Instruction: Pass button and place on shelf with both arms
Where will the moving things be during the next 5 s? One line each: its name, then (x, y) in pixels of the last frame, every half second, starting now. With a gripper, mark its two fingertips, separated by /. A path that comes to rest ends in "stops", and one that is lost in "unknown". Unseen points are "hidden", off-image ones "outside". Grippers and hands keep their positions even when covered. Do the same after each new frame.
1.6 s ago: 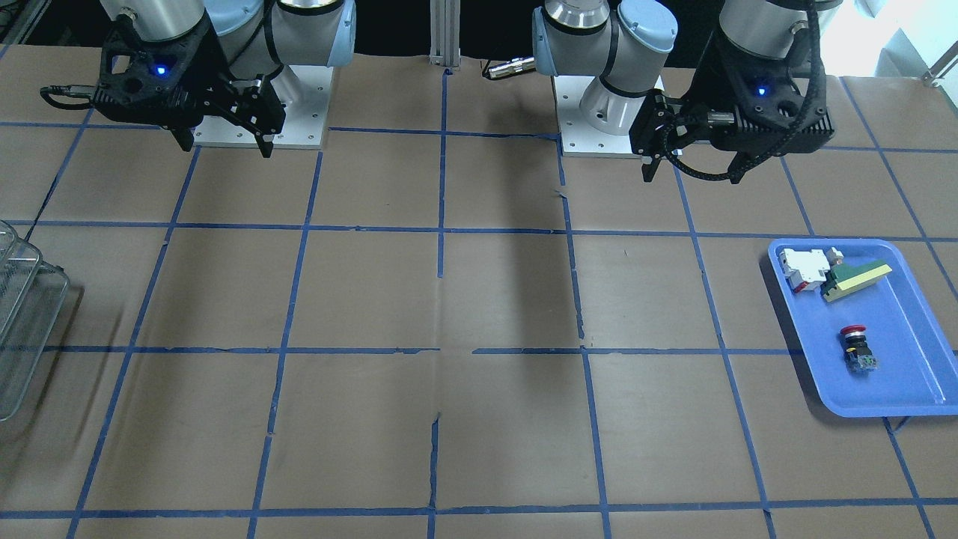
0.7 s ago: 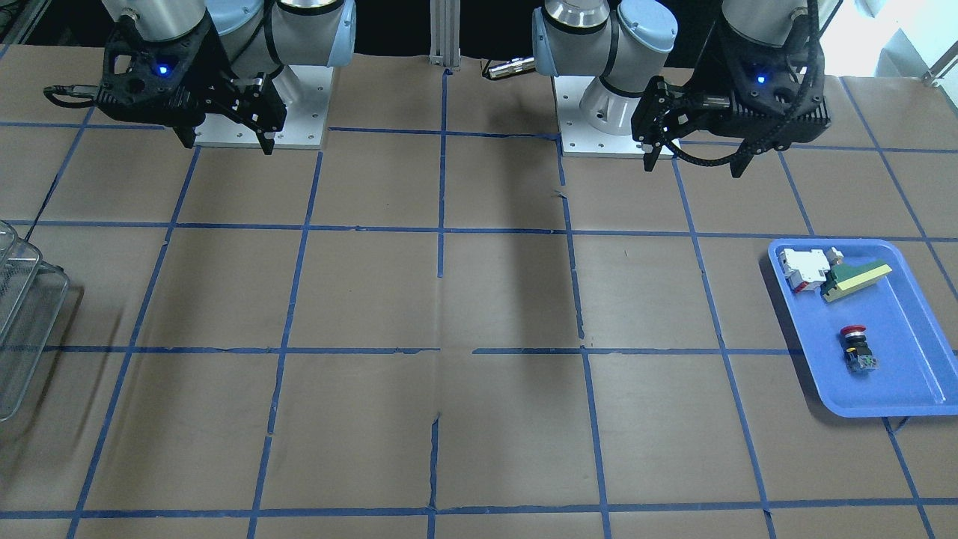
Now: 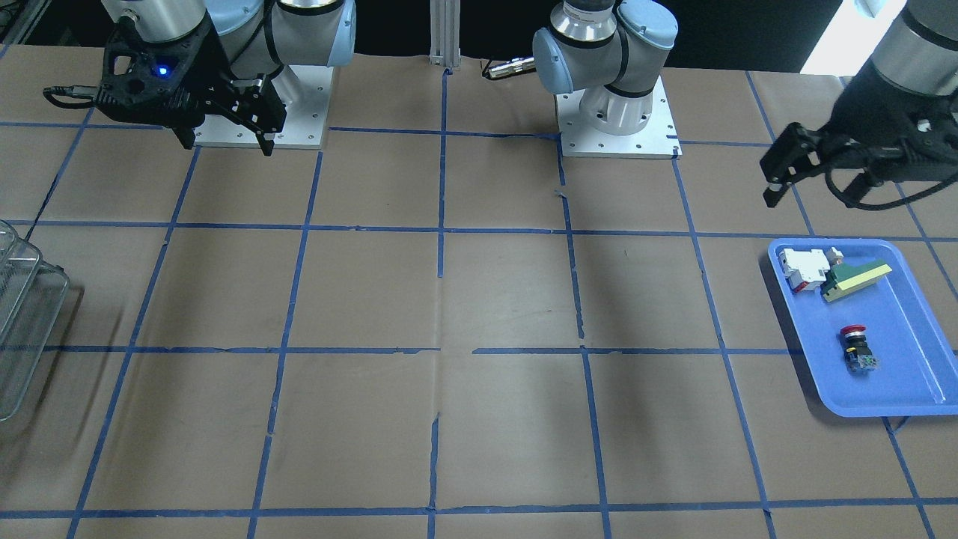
red-capped push button: (858, 347) (858, 347) (858, 347) (858, 347) (858, 347) (858, 347) (858, 347) (858, 347) (860, 343) (853, 337) (818, 326)
robot's left gripper: (836, 203)/(764, 201) (907, 271)/(845, 261) (926, 336)/(872, 320) (898, 357)/(846, 340) (887, 356)/(834, 341) (879, 351)/(833, 341) (877, 345)/(833, 340) (872, 345)/(834, 341) (864, 344)/(839, 341) (863, 336)/(846, 334) (850, 324)/(832, 320)
robot's right gripper: (266, 152)/(194, 145) (266, 153)/(194, 146) (266, 153)/(193, 146) (265, 153)/(193, 146) (264, 153)/(191, 146) (263, 157)/(190, 150) (260, 164)/(185, 158) (260, 167)/(185, 160) (260, 166)/(185, 159) (265, 172)/(192, 165) (280, 178)/(212, 169)

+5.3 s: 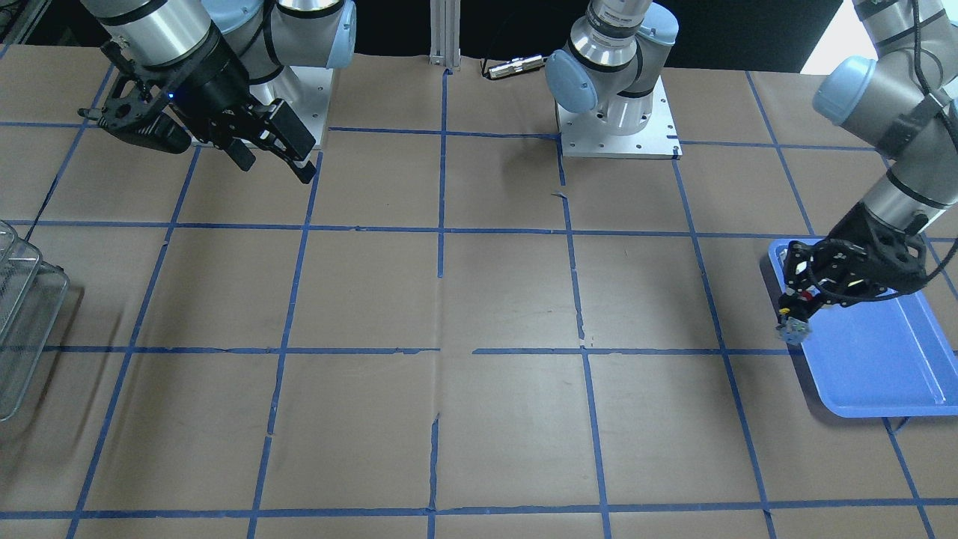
red-capped push button: (795, 319) (681, 285) (567, 252) (481, 221) (419, 193) (391, 179) stops
robot's left gripper: (800, 315)/(780, 307) (680, 278)/(661, 264) (571, 258)/(556, 240) (505, 246)/(493, 229) (435, 212)/(427, 195) (405, 192)/(401, 176) stops
robot's right gripper: (308, 179)/(253, 167) (319, 173)/(290, 154) (317, 180)/(312, 146) (325, 219)/(327, 173) (359, 223)/(357, 175) (358, 230)/(356, 182) (351, 224)/(349, 174) (368, 210)/(363, 162) (376, 205)/(370, 159) (380, 195)/(376, 167) (382, 185)/(379, 164)

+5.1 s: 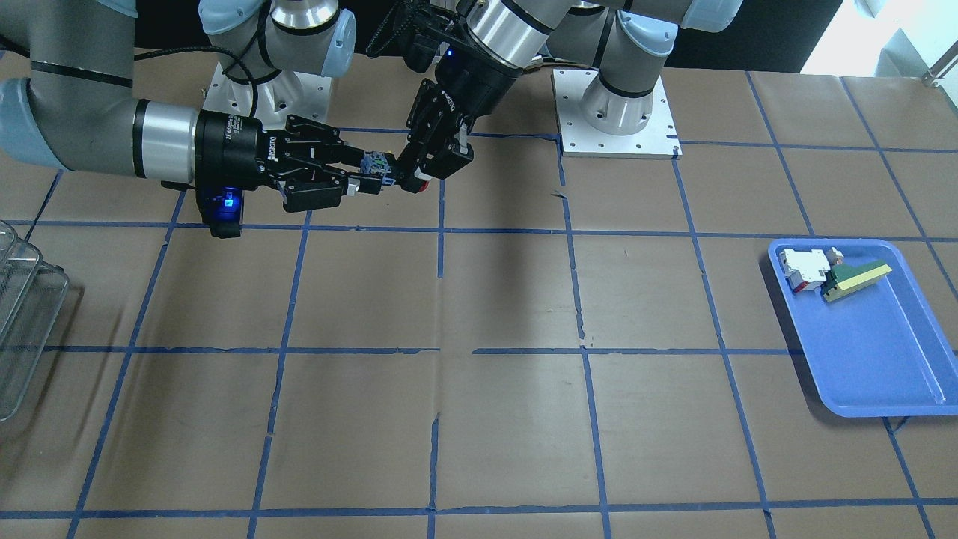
red-capped push button: (389, 174) (389, 174) (365, 181) (327, 192) (216, 203) (90, 211) (2, 216) hidden hidden hidden hidden
robot's left gripper: (405, 188)/(400, 171) (404, 187)/(399, 167) (428, 201)/(409, 154) (564, 256)/(514, 207) (682, 282)/(614, 247) (728, 277)/(655, 255) (727, 199)/(651, 186) (707, 197)/(635, 190) (733, 192)/(661, 188) (741, 197)/(672, 200) (715, 199)/(644, 198)
robot's right gripper: (382, 185)/(379, 164) (381, 185)/(378, 163) (379, 186)/(376, 165) (323, 200)/(320, 180) (206, 210)/(200, 194) (69, 188)/(49, 179) outside outside outside outside outside

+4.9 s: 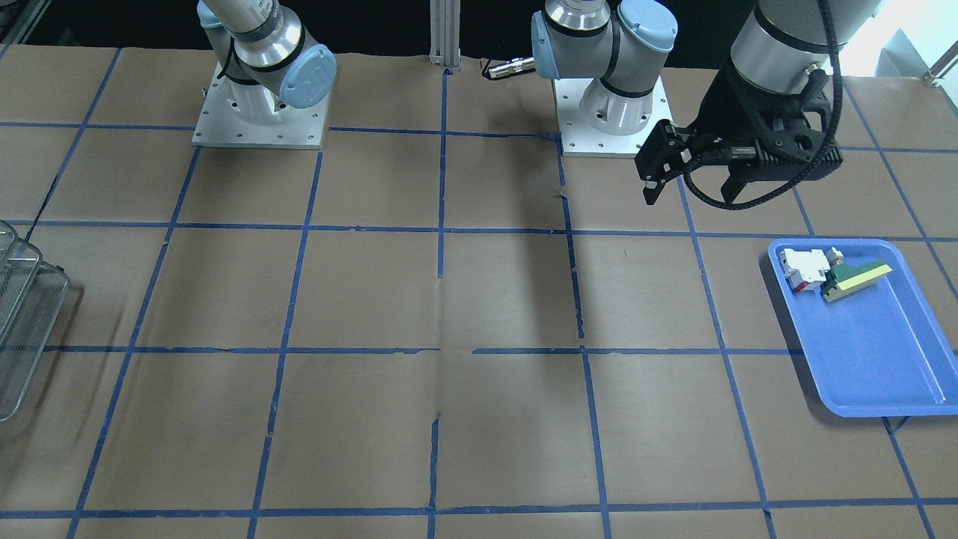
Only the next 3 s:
robot's right gripper: outside outside (81, 158)/(2, 149) (212, 147)/(135, 141) (273, 134)/(204, 125) (292, 124)/(222, 117) (281, 129)/(211, 120)

